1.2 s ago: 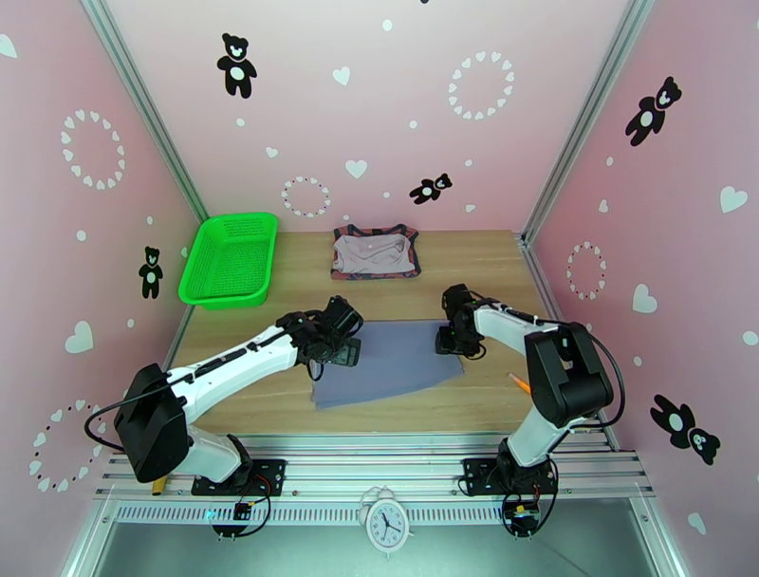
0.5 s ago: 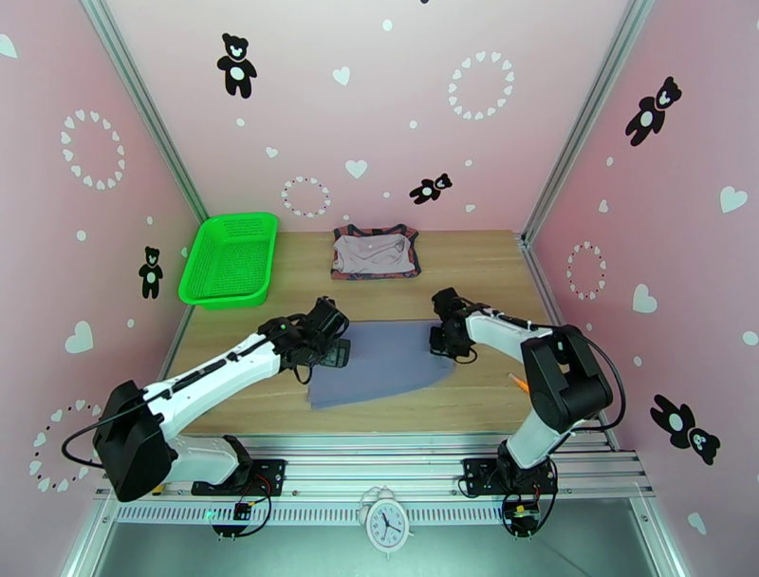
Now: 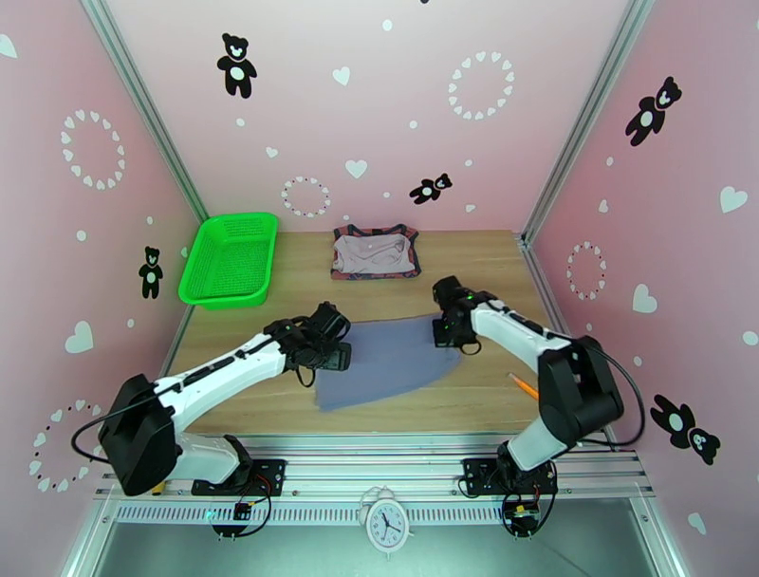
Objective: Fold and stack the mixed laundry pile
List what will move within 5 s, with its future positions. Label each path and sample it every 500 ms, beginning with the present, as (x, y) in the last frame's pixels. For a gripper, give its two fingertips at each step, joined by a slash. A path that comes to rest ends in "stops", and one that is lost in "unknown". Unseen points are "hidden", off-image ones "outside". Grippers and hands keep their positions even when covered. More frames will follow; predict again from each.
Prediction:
left gripper: (320, 361)/(320, 356) (341, 361)/(341, 356) (350, 361)/(350, 356) (350, 362)/(350, 357) (349, 363)/(349, 358) (349, 369)/(349, 364) (350, 377)/(350, 372) (350, 377)/(350, 371) (348, 366)/(348, 359) (345, 355)/(345, 346) (346, 349)/(346, 339)
right gripper: (449, 340)/(449, 335) (451, 329)/(451, 325) (427, 334)/(427, 329) (396, 347)/(396, 343) (382, 358)/(382, 353) (387, 344)/(387, 337) (397, 325)/(395, 315) (406, 317)/(404, 305) (413, 327)/(411, 315) (419, 337)/(418, 324) (421, 342)/(420, 330)

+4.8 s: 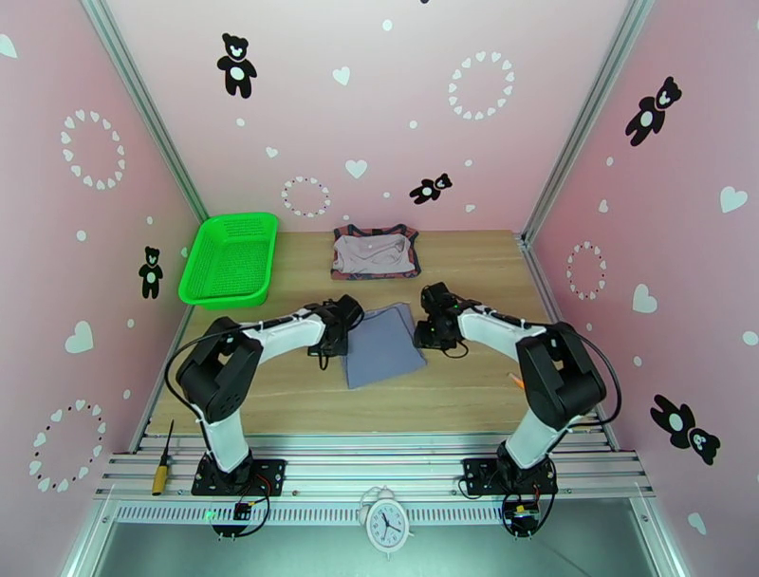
blue-gray garment: (382, 347) (382, 346) (382, 345) (380, 339) (377, 310) (377, 240) (376, 250) (375, 247) stops
left gripper: (344, 349)/(344, 338) (348, 349)/(348, 341) (352, 349)/(352, 343) (356, 342)/(356, 338) (357, 312)/(357, 307) (353, 245)/(353, 241) (354, 252)/(354, 247) (350, 250)/(350, 243) (314, 240)/(330, 229) (252, 262)/(297, 255) (229, 326)/(279, 318)
right gripper: (423, 343)/(422, 330) (417, 340)/(416, 330) (410, 337)/(409, 330) (404, 329)/(404, 325) (400, 302)/(400, 297) (400, 239)/(400, 234) (398, 250)/(398, 245) (398, 248)/(398, 241) (414, 246)/(430, 237) (444, 283)/(487, 279) (461, 337)/(507, 332)

